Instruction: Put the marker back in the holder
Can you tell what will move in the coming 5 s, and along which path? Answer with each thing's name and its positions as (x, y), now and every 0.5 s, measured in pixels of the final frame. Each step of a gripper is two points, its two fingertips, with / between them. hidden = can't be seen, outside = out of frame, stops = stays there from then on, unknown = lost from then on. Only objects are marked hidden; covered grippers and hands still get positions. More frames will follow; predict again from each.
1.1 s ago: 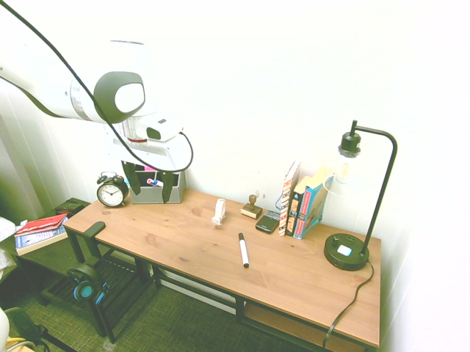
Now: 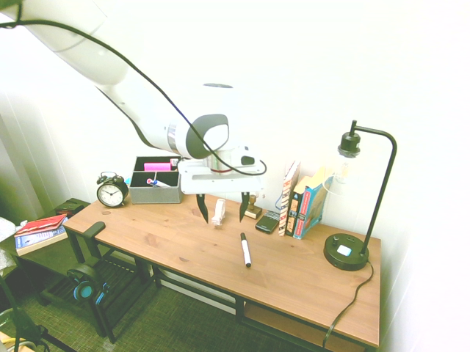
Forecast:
white marker with black cap: (245, 250) (245, 250) (245, 250) (246, 250) (232, 242) (172, 211) (113, 180) (96, 166) (122, 172) (137, 180) (135, 184)
gripper: (239, 217)/(209, 218) (259, 238)/(230, 240) (258, 246)/(235, 249) (253, 252)/(243, 253) (250, 254)/(248, 254) (212, 200)/(210, 200) (96, 168)/(95, 167) (91, 162)/(90, 161) (120, 169)/(119, 168) (134, 176)/(133, 175) (135, 177)/(133, 174)

